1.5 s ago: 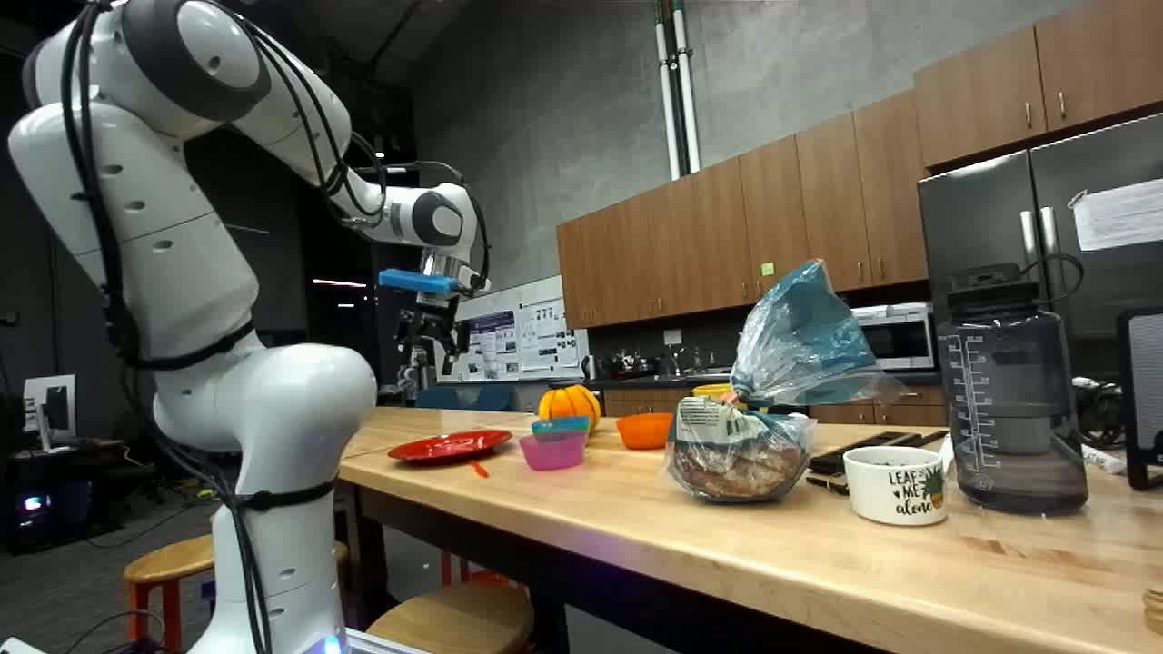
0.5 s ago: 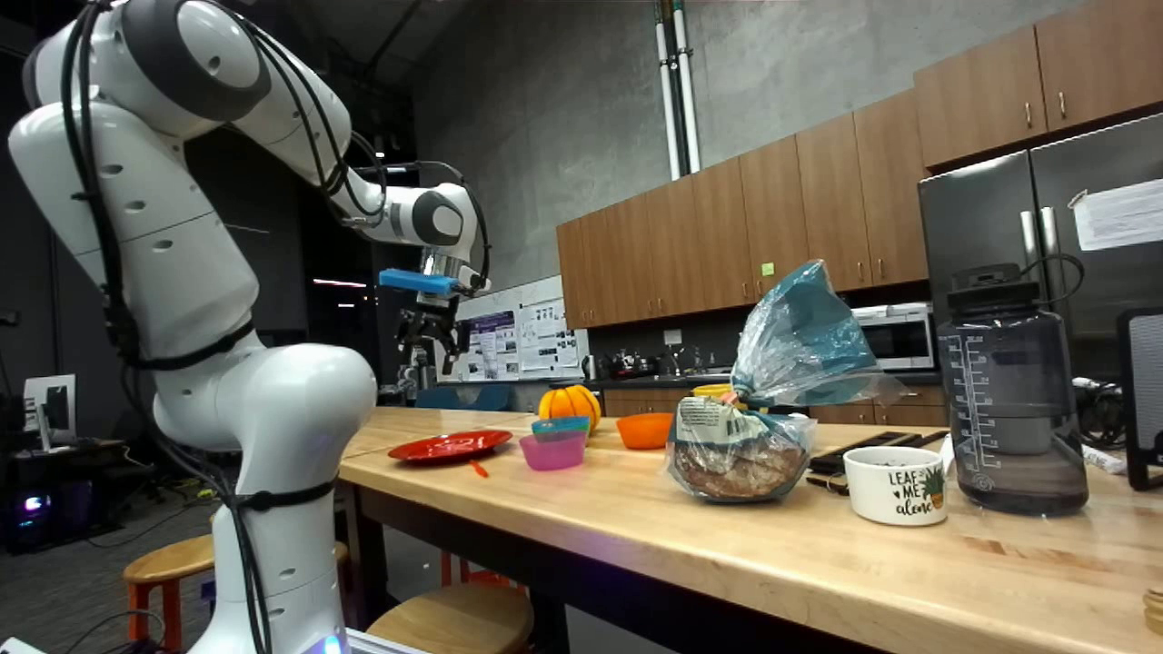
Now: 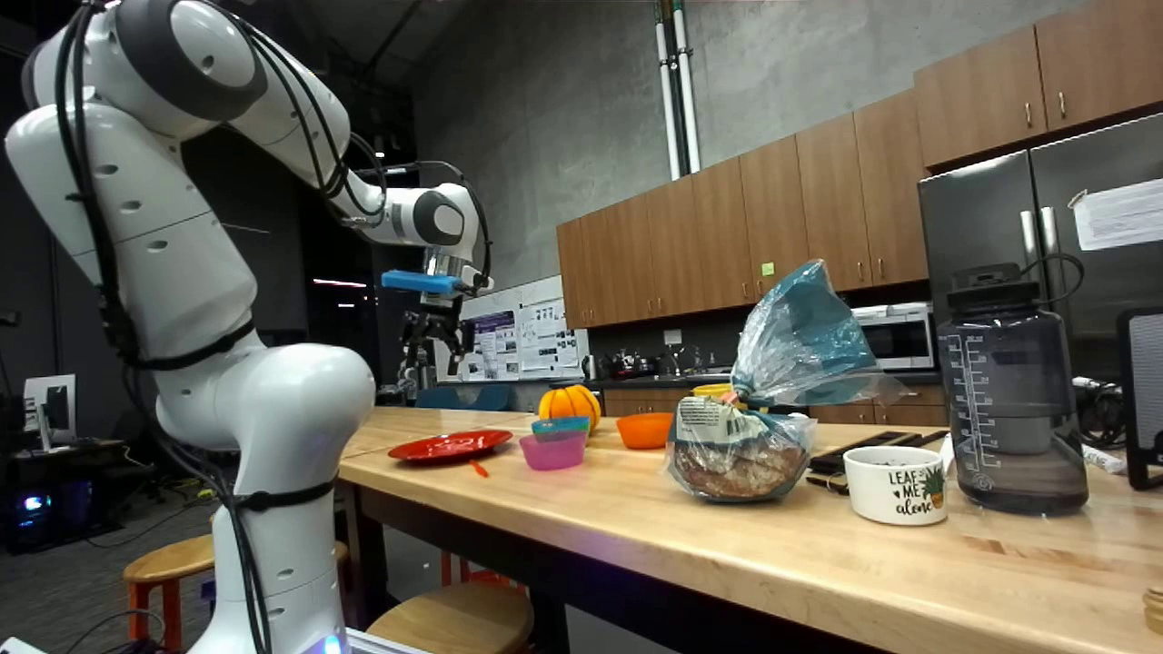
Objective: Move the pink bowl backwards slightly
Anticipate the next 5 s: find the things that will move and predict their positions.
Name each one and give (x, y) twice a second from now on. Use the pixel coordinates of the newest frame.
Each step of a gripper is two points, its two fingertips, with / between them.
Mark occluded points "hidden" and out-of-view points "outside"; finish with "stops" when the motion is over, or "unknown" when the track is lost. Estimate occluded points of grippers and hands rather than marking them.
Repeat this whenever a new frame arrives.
gripper: (450, 376)/(412, 369) (473, 376)/(435, 374) (473, 376)/(436, 374) (473, 376)/(436, 374) (474, 376)/(436, 374) (481, 376)/(444, 373) (499, 390)/(463, 387) (519, 413)/(481, 408) (529, 423)/(489, 418) (536, 430)/(496, 426) (539, 441)/(504, 438)

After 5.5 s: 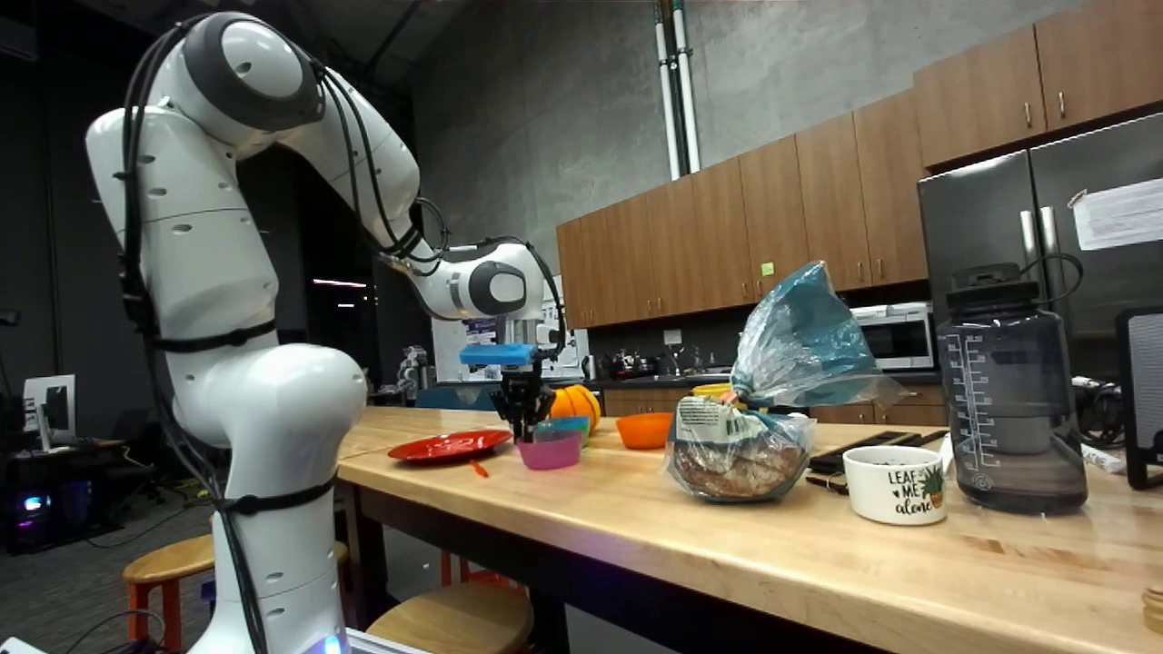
pink bowl: (551, 451) (554, 448) (565, 446) (575, 443) stops
gripper: (529, 446)/(519, 445) (530, 441)/(527, 441) (543, 434)/(541, 434) (557, 421)/(554, 420) (570, 408)/(568, 407) (573, 412)/(567, 407) (563, 422)/(553, 410) (561, 428)/(554, 414) (558, 434)/(555, 420) (560, 437)/(559, 425) (560, 443)/(560, 431)

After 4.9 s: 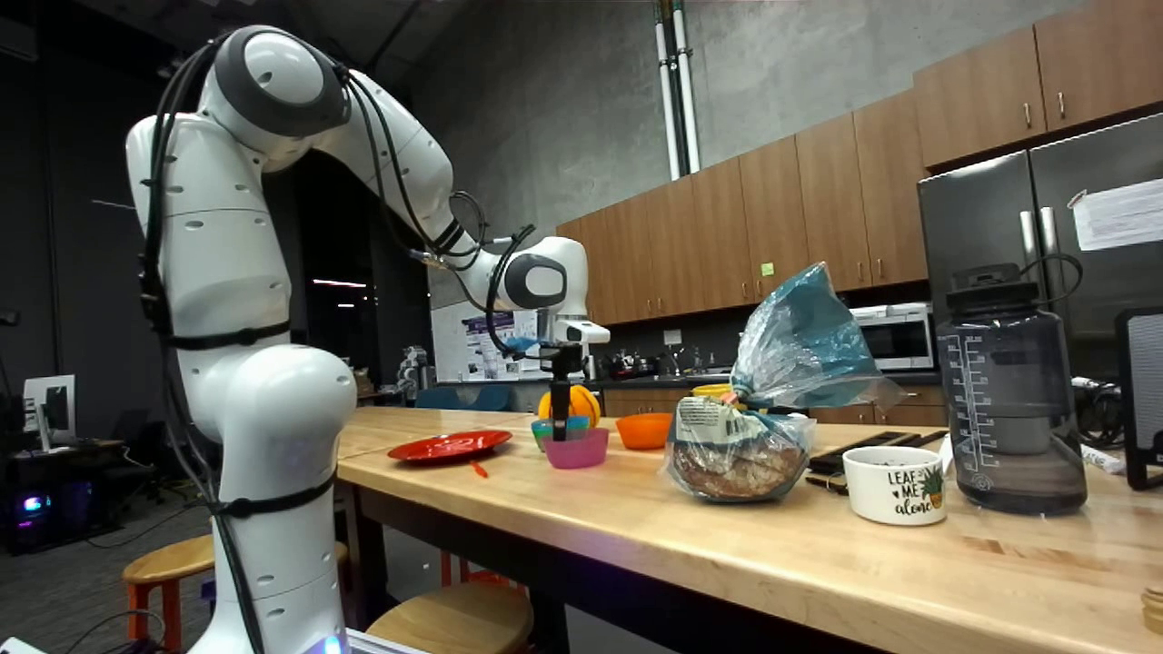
pink bowl: (576, 449) (575, 449) (561, 452) (563, 448) (583, 443) (613, 417) (633, 415) (647, 425) (659, 436) (663, 445) (663, 445)
gripper: (560, 442)/(559, 430) (562, 450)/(561, 441) (562, 448)/(561, 447) (563, 438)/(563, 437) (582, 430)/(582, 430) (610, 408)/(610, 408) (633, 400)/(633, 400) (647, 417)/(647, 416) (659, 423)/(658, 423) (658, 427)/(655, 425) (640, 409)/(634, 405)

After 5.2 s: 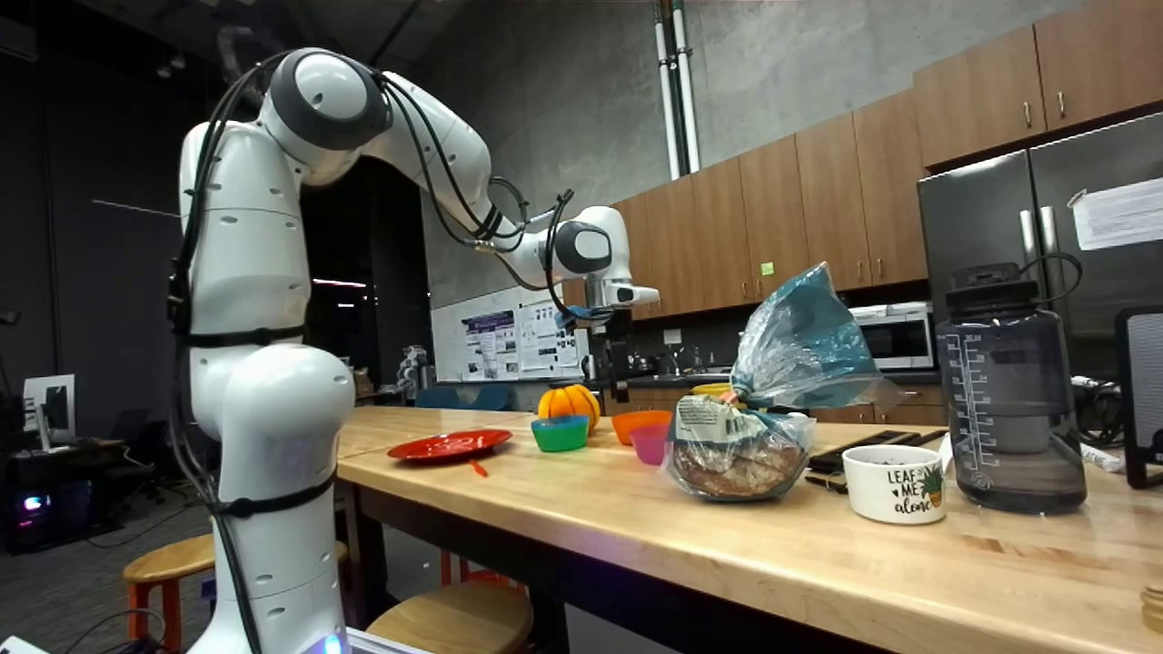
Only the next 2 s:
gripper: (623, 404)/(617, 400) (588, 395)/(569, 391) (564, 395)/(535, 391) (543, 394)/(508, 390) (532, 392)/(495, 387)

